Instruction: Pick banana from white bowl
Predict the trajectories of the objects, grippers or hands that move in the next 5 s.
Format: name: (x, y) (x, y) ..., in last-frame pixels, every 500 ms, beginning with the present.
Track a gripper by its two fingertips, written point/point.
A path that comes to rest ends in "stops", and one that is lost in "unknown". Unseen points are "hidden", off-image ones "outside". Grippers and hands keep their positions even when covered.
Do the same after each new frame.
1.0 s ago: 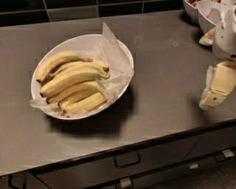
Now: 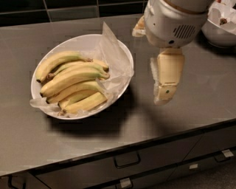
robot gripper: (134, 35)/(159, 103) (110, 32)/(139, 98) (86, 28)/(119, 94) (77, 40)/(106, 94) (68, 51)/(94, 95) (65, 58)/(86, 95) (62, 66)/(79, 95) (63, 71)/(77, 92) (64, 72)/(76, 92) (64, 73)/(77, 92) (65, 73)/(78, 93)

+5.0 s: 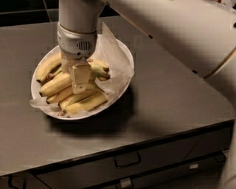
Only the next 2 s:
robot gripper: (65, 73)/(78, 93) (66, 72)/(77, 91) (66, 73)/(76, 85) (66, 72)/(76, 85) (66, 71)/(76, 83)

